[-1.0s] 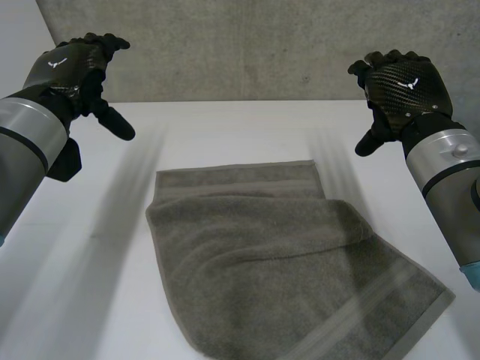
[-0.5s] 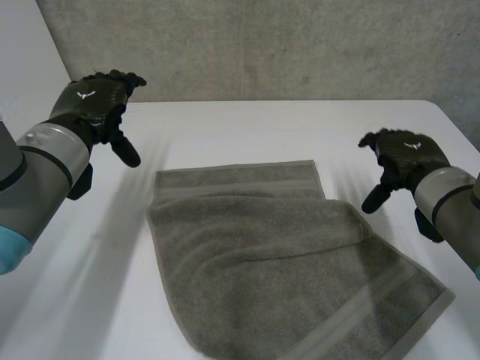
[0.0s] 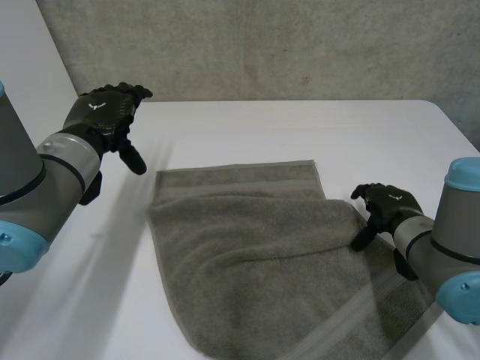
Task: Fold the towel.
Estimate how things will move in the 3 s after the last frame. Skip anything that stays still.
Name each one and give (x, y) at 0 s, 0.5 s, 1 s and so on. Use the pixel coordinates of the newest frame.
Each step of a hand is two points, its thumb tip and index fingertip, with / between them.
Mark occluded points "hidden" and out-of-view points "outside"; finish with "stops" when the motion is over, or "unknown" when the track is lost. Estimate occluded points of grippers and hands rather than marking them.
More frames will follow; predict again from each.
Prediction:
gray towel: (281, 265) (280, 264) (278, 265) (249, 248) (184, 204) (160, 186) (164, 186)
left robot hand: (143, 170)/(150, 94) (178, 187)/(198, 119) (238, 200)/(269, 151) (235, 188)/(255, 160) (188, 163)/(195, 139) (169, 151)/(172, 127) (168, 145)/(174, 121)
right robot hand: (355, 247)/(353, 196) (333, 220)/(327, 202) (298, 217)/(282, 197) (297, 213)/(281, 181) (287, 214)/(269, 159) (268, 212)/(255, 163) (241, 207)/(240, 184)

